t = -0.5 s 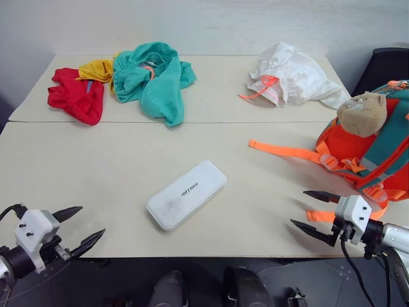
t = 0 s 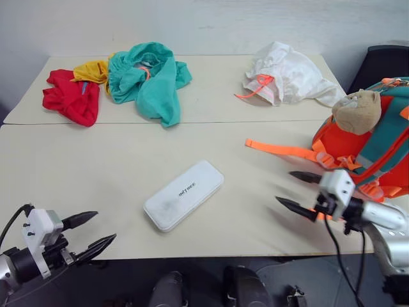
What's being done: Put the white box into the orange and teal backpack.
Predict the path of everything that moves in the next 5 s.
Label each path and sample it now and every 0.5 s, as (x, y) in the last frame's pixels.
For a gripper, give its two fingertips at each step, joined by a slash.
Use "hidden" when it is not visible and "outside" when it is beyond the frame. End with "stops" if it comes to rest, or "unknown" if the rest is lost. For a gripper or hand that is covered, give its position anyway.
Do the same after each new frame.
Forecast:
white box: (186, 195) (186, 194) (185, 193) (189, 196) (194, 199) (198, 201) (187, 199) (184, 196) (181, 189) (188, 193) (160, 152)
orange and teal backpack: (372, 146) (372, 146) (372, 146) (372, 146) (372, 146) (372, 146) (372, 146) (372, 146) (371, 145) (367, 141) (367, 136)
beige plush keychain: (362, 114) (362, 114) (362, 114) (362, 114) (362, 114) (362, 114) (362, 114) (362, 114) (360, 113) (351, 109) (348, 102)
left gripper: (98, 212)/(116, 234) (121, 211)/(132, 224) (144, 209)/(147, 214) (145, 205)/(147, 207) (142, 200)/(144, 202) (149, 194)/(151, 195) (166, 198)/(171, 197) (168, 197)/(173, 195) (166, 192)/(169, 194) (170, 197)/(174, 200) (146, 161)/(149, 162)
right gripper: (289, 173)/(275, 196) (257, 170)/(250, 184) (225, 168)/(224, 173) (231, 182)/(231, 184) (241, 194)/(241, 196) (245, 203)/(245, 205) (231, 196)/(231, 199) (263, 200)/(257, 205) (362, 192)/(339, 204) (377, 163)/(370, 164) (340, 139)/(336, 141)

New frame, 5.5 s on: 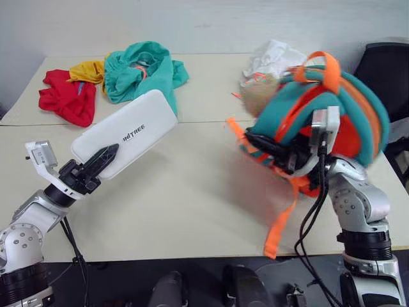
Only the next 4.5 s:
white box: (125, 134) (120, 139) (163, 124) (204, 136) (262, 122) hidden hidden hidden hidden hidden
orange and teal backpack: (314, 125) (272, 136) (278, 139) (282, 141) (283, 142) (277, 145) (277, 142) (277, 139) (275, 139) (280, 139)
beige plush keychain: (261, 96) (228, 138) (235, 144) (237, 151) (235, 153) (227, 159) (229, 152) (232, 145) (201, 127) (201, 159)
left gripper: (117, 144)/(119, 145) (113, 150)/(115, 150) (152, 135)/(155, 138) (188, 141)/(190, 147) (252, 123)/(251, 135) (238, 120)/(235, 145) (229, 127)/(230, 147) (219, 134)/(225, 150) (184, 120)/(191, 133) (191, 152)/(196, 164)
right gripper: (248, 130)/(245, 134) (248, 169)/(246, 176) (258, 174)/(256, 180) (257, 177)/(255, 182) (254, 181)/(252, 185) (252, 181)/(251, 185) (253, 175)/(251, 180) (253, 170)/(251, 174) (254, 171)/(252, 175) (261, 167)/(258, 170)

